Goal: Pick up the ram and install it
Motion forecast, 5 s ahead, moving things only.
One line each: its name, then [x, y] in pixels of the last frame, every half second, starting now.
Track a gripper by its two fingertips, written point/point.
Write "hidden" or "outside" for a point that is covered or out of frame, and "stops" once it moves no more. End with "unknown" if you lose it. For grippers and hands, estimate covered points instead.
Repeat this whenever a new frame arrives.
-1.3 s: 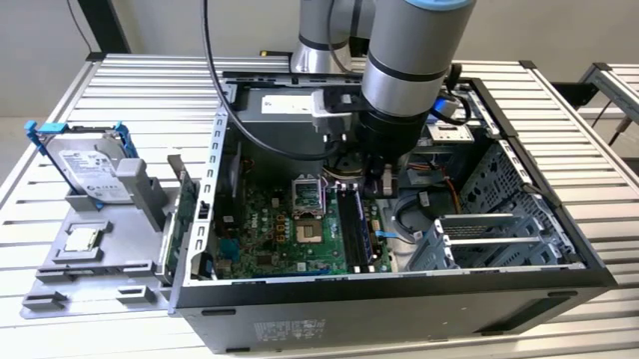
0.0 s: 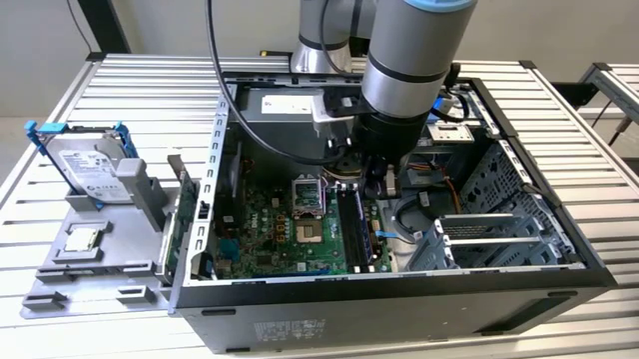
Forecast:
gripper: [366, 197]/[366, 197] [367, 198]/[367, 198] [366, 199]/[366, 199] [367, 204]/[367, 204] [366, 208]/[366, 208] [365, 211]/[365, 211] [364, 214]/[364, 214] [365, 210]/[365, 210] [367, 202]/[367, 202] [370, 194]/[370, 194] [371, 191]/[371, 191]

